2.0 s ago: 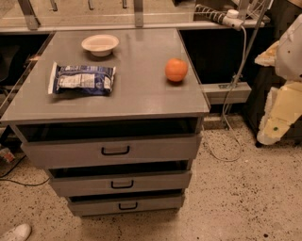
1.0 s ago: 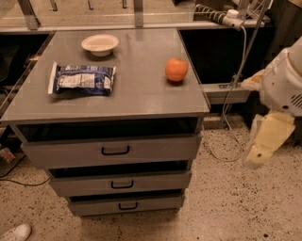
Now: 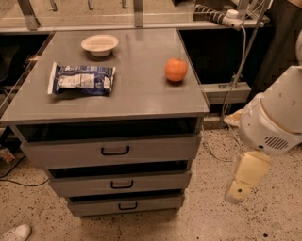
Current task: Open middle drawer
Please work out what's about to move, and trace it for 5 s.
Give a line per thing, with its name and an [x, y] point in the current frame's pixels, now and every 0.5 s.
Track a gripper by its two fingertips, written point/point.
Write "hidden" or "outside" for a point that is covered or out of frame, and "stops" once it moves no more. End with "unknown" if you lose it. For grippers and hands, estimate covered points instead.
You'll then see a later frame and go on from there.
robot gripper: [224, 120]/[232, 200] [208, 140]/[208, 218] [190, 154]/[186, 224] [185, 159]/[179, 228] [176, 165]/[167, 231] [165, 170]/[152, 233] [160, 172]/[146, 234] [156, 175]/[141, 235] [151, 175]/[134, 229] [148, 173]/[131, 224] [144, 171]/[128, 218]

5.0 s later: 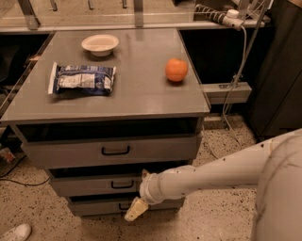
gray drawer with black handle: [121, 181] [121, 181] [121, 181] [121, 181] [121, 181] [121, 183] [120, 185] [120, 189] stops
robot gripper: [144, 171]/[128, 218] [143, 169]/[128, 216] [142, 167]/[130, 212] [140, 166]/[128, 212] [137, 167]/[126, 213] [137, 170]/[126, 218] [138, 174]/[127, 222] [150, 191]/[138, 236] [160, 203]/[147, 239] [156, 195]/[141, 239] [145, 184]/[131, 234]

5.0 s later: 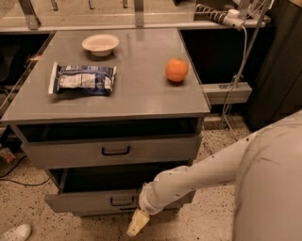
gray drawer with black handle: [120, 190] [120, 190] [120, 190] [120, 191] [120, 192] [120, 194] [120, 196] [120, 199] [121, 201] [120, 203] [120, 207]
robot gripper: [145, 184]/[131, 234] [138, 180]/[125, 229] [132, 180]/[120, 227] [133, 182]/[121, 230] [133, 185]/[122, 233] [140, 191]/[128, 237] [146, 197]/[134, 239] [151, 201]/[140, 239] [149, 200]/[141, 239] [150, 205]/[143, 239] [156, 213]/[148, 239]

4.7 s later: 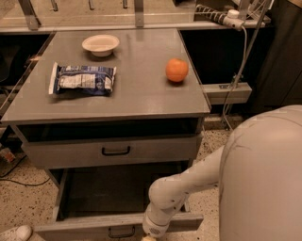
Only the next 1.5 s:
gray drawer with black handle: [120, 204] [120, 208] [120, 212] [120, 214]
robot gripper: [151, 207]/[143, 239] [158, 216]/[151, 239] [165, 226]/[158, 239] [170, 232]/[163, 239]

